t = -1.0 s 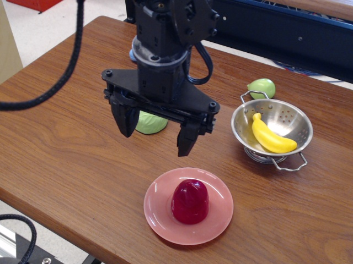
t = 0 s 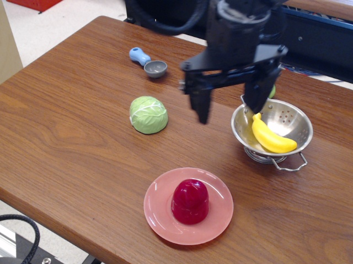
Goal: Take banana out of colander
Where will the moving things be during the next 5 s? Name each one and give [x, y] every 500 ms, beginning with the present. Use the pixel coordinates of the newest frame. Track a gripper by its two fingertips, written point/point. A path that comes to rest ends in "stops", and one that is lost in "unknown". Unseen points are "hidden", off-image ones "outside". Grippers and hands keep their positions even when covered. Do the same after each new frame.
yellow toy banana: [270, 137] [270, 137] [270, 137] [271, 137] [272, 136] [270, 128] [263, 95] [181, 108] [100, 122] [88, 136] [76, 151]
black robot gripper: [204, 124]/[255, 114] [248, 131]/[285, 111] [261, 145]/[290, 122] [265, 148]/[287, 129] [269, 152]/[284, 137] [267, 144]/[282, 128] [256, 113]/[273, 97] [172, 125]/[192, 112] [88, 137]/[112, 128] [73, 151]/[101, 143] [59, 165]/[89, 159]

